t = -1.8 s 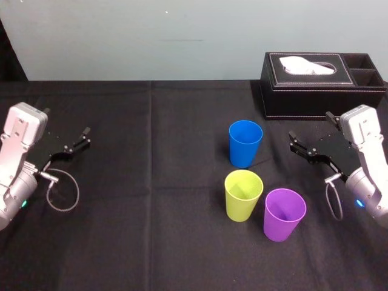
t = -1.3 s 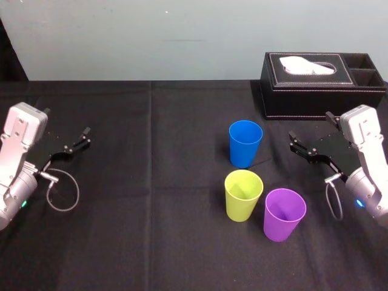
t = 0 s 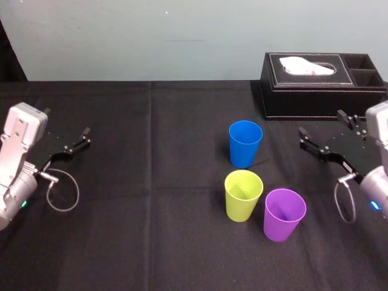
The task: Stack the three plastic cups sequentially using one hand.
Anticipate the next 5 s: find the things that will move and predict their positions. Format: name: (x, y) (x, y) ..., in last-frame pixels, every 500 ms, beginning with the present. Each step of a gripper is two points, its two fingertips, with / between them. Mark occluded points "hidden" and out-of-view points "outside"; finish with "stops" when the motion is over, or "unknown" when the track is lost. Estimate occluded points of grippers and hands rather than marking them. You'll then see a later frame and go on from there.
robot's right gripper: (302, 131)/(337, 116) (323, 165)/(357, 148) (331, 202)/(364, 185) (338, 224)/(370, 206) (325, 242)/(354, 217) (308, 249)/(335, 219) (294, 247)/(321, 221) (283, 243)/(310, 218) (272, 236)/(299, 211) (266, 229)/(294, 205) (262, 223)/(290, 199)

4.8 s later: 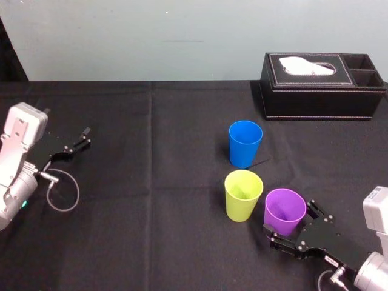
purple plastic cup: (284, 214) (284, 214) (284, 214) (288, 206) (293, 192) (297, 154) (279, 120) (265, 111) (257, 110) (253, 113) (250, 116)
robot's right gripper: (263, 226)/(291, 202) (262, 220)/(290, 198) (263, 220)/(290, 198) (266, 216)/(286, 200) (274, 199)/(295, 182) (277, 159)/(299, 142) (258, 119)/(280, 104) (244, 112)/(266, 98) (238, 114)/(258, 100) (236, 117)/(256, 103) (232, 120)/(252, 106)

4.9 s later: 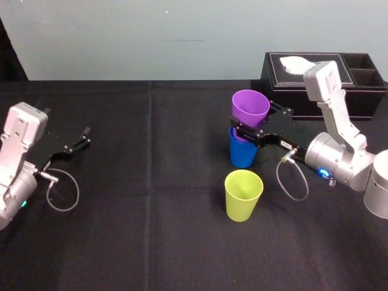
purple plastic cup: (250, 115) (249, 121) (247, 131) (246, 139) stops
robot's right gripper: (232, 120)/(252, 105) (233, 121)/(253, 107) (230, 124)/(257, 105) (235, 119)/(263, 99) (264, 143)/(292, 120) (283, 207)/(308, 178) (267, 229)/(290, 198) (252, 222)/(277, 194) (241, 214)/(266, 188) (232, 207)/(257, 182) (225, 204)/(249, 181)

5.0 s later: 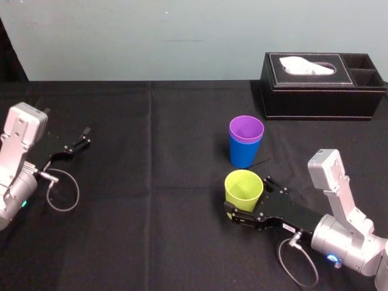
lime green plastic cup: (243, 195) (244, 194) (246, 192) (250, 152) (253, 117) (251, 104) (250, 104) (250, 110) (249, 122) (246, 135) (246, 135)
robot's right gripper: (225, 204)/(249, 181) (225, 203)/(248, 181) (228, 199)/(245, 183) (234, 167)/(252, 148) (234, 122)/(254, 104) (231, 109)/(252, 94) (233, 110)/(253, 96) (233, 117)/(253, 103) (232, 120)/(253, 105) (230, 122)/(257, 103) (251, 122)/(281, 103)

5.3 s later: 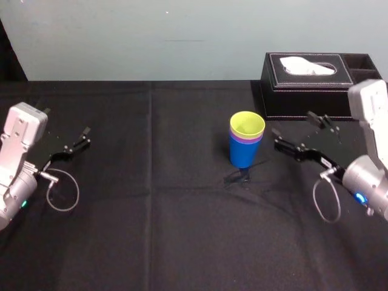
robot's right gripper: (273, 132)/(306, 117) (282, 148)/(315, 137) stops

